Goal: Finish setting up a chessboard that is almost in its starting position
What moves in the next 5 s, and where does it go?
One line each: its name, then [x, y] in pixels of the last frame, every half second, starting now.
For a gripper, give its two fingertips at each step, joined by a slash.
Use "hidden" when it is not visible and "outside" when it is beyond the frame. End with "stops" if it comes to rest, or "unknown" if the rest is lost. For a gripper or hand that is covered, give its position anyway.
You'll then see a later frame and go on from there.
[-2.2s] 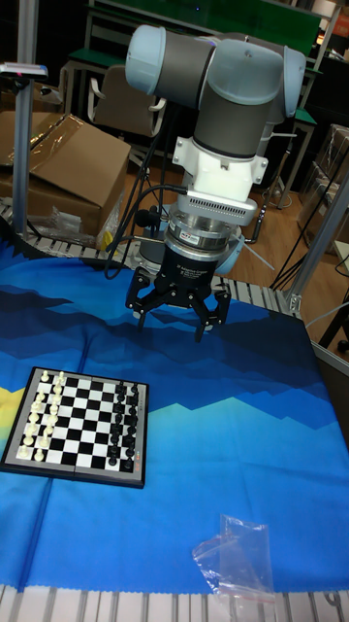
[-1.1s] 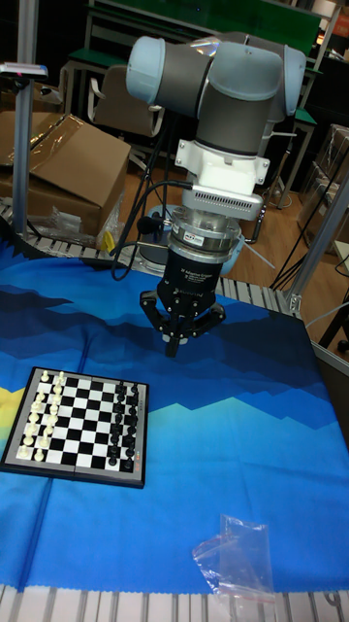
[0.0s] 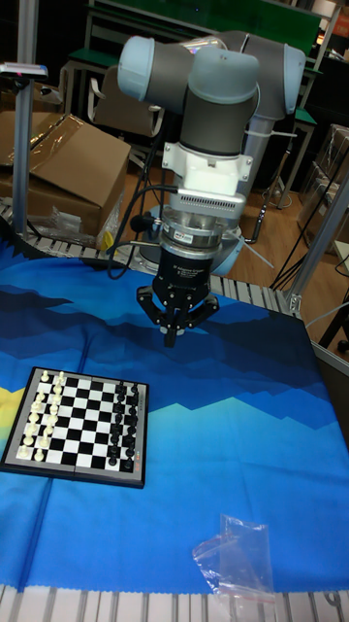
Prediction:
black two-finger gripper: [167, 346]/[171, 347] [163, 348]/[167, 349] [163, 347]/[168, 348] [164, 347]/[168, 347] [146, 348]/[150, 349] [102, 353]/[107, 354] [43, 360]/[48, 360] [21, 367]/[25, 367] [19, 372]/[24, 373] [18, 375]/[22, 376] [15, 373]/[19, 374]

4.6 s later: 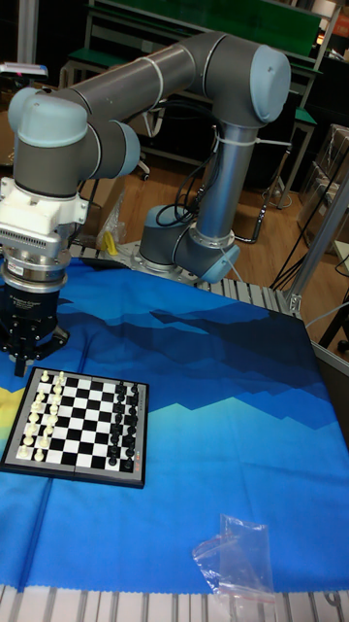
black two-finger gripper: [17, 376]/[21, 377] [15, 373]/[19, 374] [5, 378]/[7, 379] [0, 385]/[0, 387] [0, 389]/[0, 391] [0, 391]/[1, 393] [0, 394]/[1, 396] [0, 397]/[2, 400] [0, 399]/[1, 401] stops

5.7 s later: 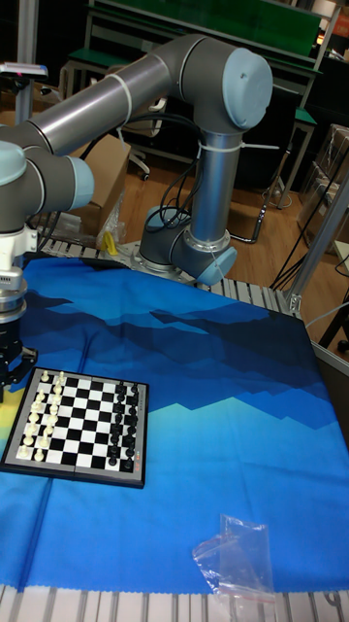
white chess piece: hidden hidden hidden hidden hidden hidden hidden [15, 365] [23, 361] [32, 358] [38, 358]
black two-finger gripper: [0, 401]/[1, 402] [0, 401]/[1, 403] [0, 402]/[1, 403] [0, 402]/[0, 404] [0, 397]/[0, 399] [2, 387]/[5, 389] [6, 373]/[14, 374] [9, 363]/[20, 365] [18, 360]/[29, 361] [27, 357]/[37, 358] [33, 356]/[43, 357]

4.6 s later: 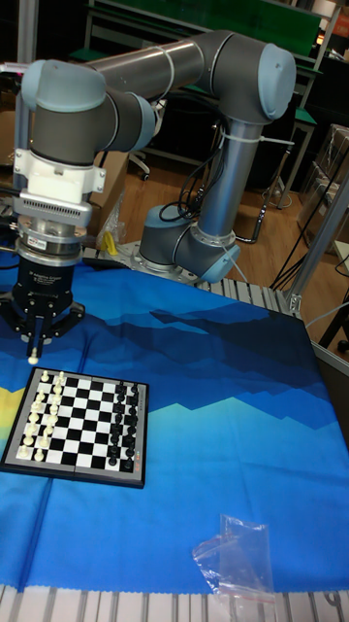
white chess piece: [33, 357] [39, 357] [44, 356] [44, 360] [43, 367] [43, 372] [43, 377] [43, 379] stops
black two-finger gripper: [29, 356]/[39, 357] [34, 356]/[44, 357] [39, 354]/[49, 356] [39, 359]/[49, 360] [39, 365]/[48, 366] [39, 370]/[48, 371] [39, 375]/[48, 376] [39, 378]/[48, 379] stops

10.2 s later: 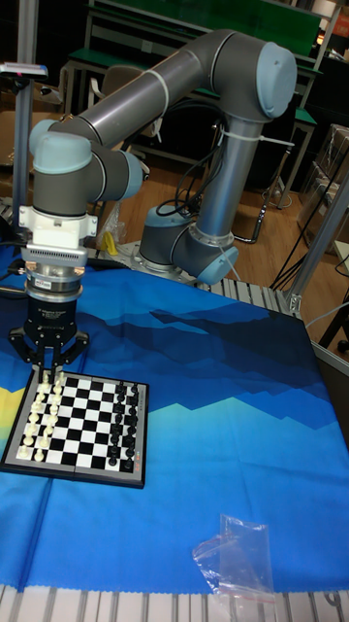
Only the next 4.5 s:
black two-finger gripper: [40, 382]/[52, 383] [40, 381]/[52, 382] [40, 380]/[52, 381] [40, 376]/[52, 377] [41, 372]/[51, 373] [58, 363]/[63, 363] [64, 354]/[68, 355] [80, 347]/[85, 348] [116, 332]/[120, 333] [159, 330]/[163, 331]

